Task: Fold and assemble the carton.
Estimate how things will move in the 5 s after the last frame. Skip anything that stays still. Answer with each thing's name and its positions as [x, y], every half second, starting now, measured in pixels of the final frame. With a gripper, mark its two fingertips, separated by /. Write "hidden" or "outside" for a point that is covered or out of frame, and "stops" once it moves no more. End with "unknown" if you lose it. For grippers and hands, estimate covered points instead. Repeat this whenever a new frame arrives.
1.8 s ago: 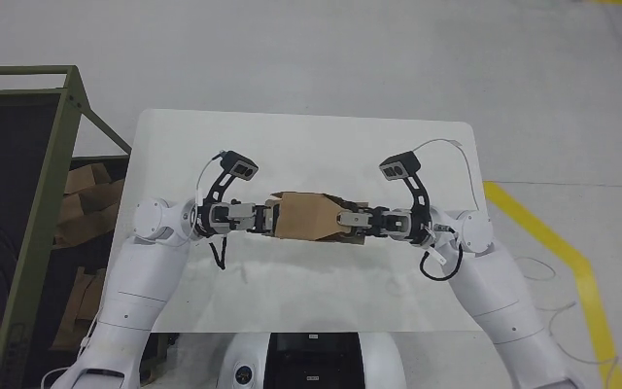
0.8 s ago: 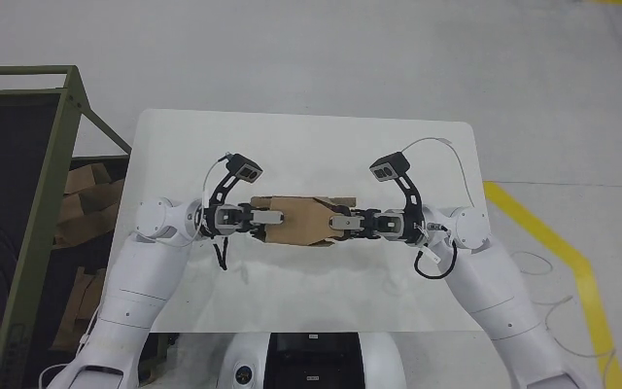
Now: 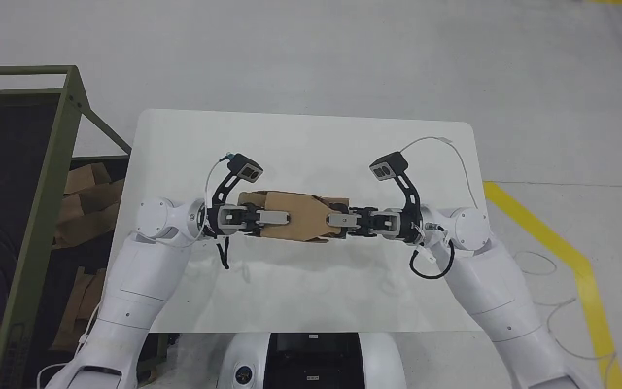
brown cardboard carton: [294, 216] [293, 210] [292, 200] [294, 199] [295, 201] [296, 203] stops
robot's left gripper: [293, 219]/[289, 218] [289, 211]/[289, 211] [287, 200]/[287, 200] [291, 199]/[291, 199] [293, 201]/[292, 201] [296, 203]/[296, 203] [298, 206]/[298, 206] [299, 209]/[299, 209] [299, 209]/[299, 209] [299, 209]/[298, 209] [292, 207]/[291, 207]
robot's right gripper: [326, 219]/[326, 219] [330, 221]/[324, 220] [380, 227]/[347, 195] [376, 226]/[346, 196] [366, 224]/[334, 200] [365, 236]/[320, 200] [315, 237]/[295, 192] [304, 239]/[292, 192] [303, 239]/[293, 193] [316, 237]/[303, 184] [356, 233]/[348, 170]

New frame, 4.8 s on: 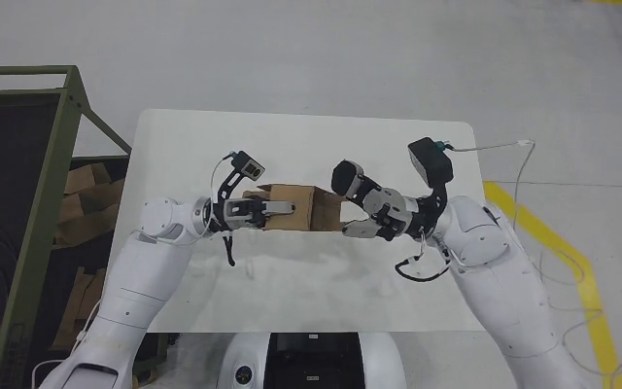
robot's left gripper: [296, 208]/[296, 208] [283, 205]/[283, 204] [285, 205]/[285, 204] [287, 207]/[287, 207] stops
robot's right gripper: [347, 234]/[330, 174] [355, 240]/[350, 176] [330, 262]/[342, 183] [316, 250]/[343, 176] [313, 238]/[346, 170] [306, 233]/[343, 167] [300, 234]/[338, 167] [292, 239]/[328, 170] [289, 238]/[325, 169] [303, 230]/[341, 162] [332, 260]/[349, 176]

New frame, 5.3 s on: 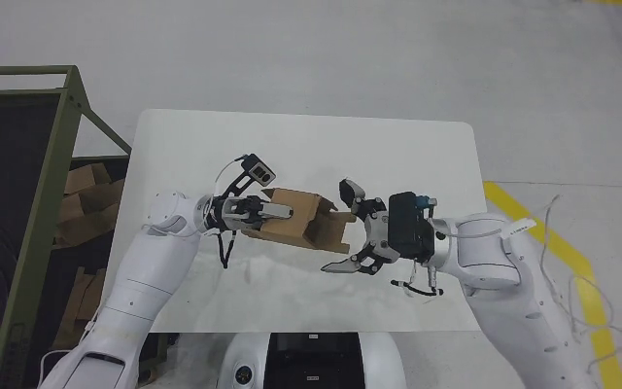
robot's right gripper: [323, 275]/[333, 190] [315, 285]/[319, 200] [311, 294]/[310, 210] [305, 292]/[303, 210] [300, 293]/[297, 212] [294, 293]/[291, 212] [293, 292]/[290, 212] [293, 292]/[291, 212] [312, 276]/[317, 196] [341, 222]/[367, 162] [330, 224]/[361, 167]

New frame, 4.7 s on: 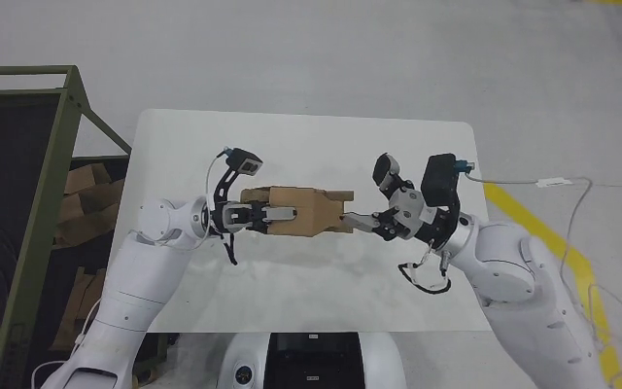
robot's right gripper: [341, 222]/[369, 163] [333, 219]/[364, 165] [339, 220]/[365, 174] [338, 216]/[359, 177] [336, 211]/[350, 183] [331, 207]/[340, 188] [328, 209]/[335, 190] [324, 213]/[331, 196] [320, 220]/[325, 200] [318, 219]/[319, 208] [321, 218]/[322, 210]

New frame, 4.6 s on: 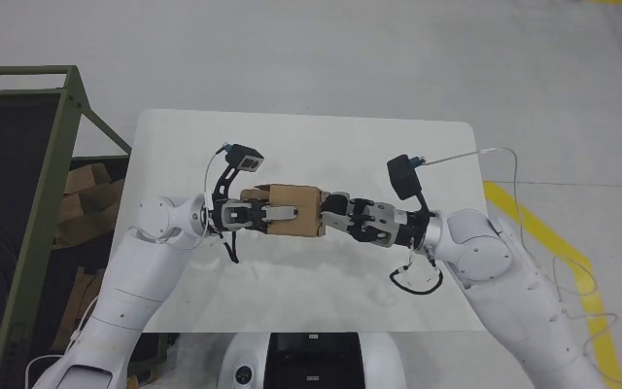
robot's right gripper: [319, 217]/[321, 207] [319, 219]/[321, 210] [310, 220]/[312, 213] [303, 220]/[305, 213] [303, 220]/[304, 213] [319, 219]/[320, 211] [320, 218]/[321, 213] [329, 207]/[329, 205] [316, 215]/[317, 213] [303, 214]/[303, 213] [297, 215]/[297, 215]

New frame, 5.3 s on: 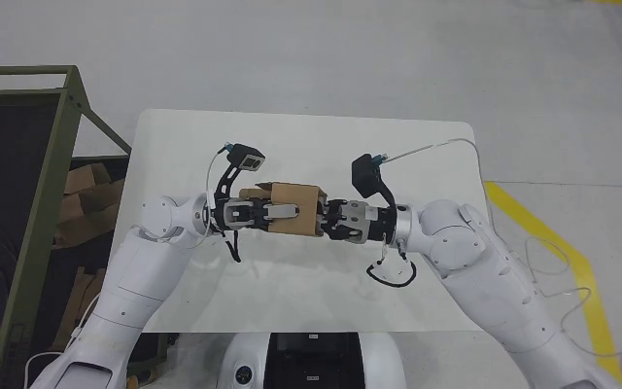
brown cardboard carton: [289, 209] [289, 208] [288, 207] [287, 205] [288, 204] [290, 202] [293, 200] [292, 197] [291, 192] [289, 188] [287, 185]
robot's left gripper: [300, 211]/[300, 211] [299, 210]/[299, 210] [297, 209]/[297, 209] [300, 212]/[300, 212] [300, 208]/[299, 208] [307, 212]/[306, 212] [312, 221]/[312, 221] [308, 228]/[309, 228] [308, 230]/[309, 231] [301, 217]/[301, 217] [293, 210]/[293, 211]
robot's right gripper: [296, 215]/[296, 215] [296, 214]/[296, 213] [319, 207]/[319, 207] [337, 212]/[337, 211] [357, 237]/[356, 180] [362, 248]/[361, 175] [376, 242]/[380, 174] [403, 243]/[411, 180] stops

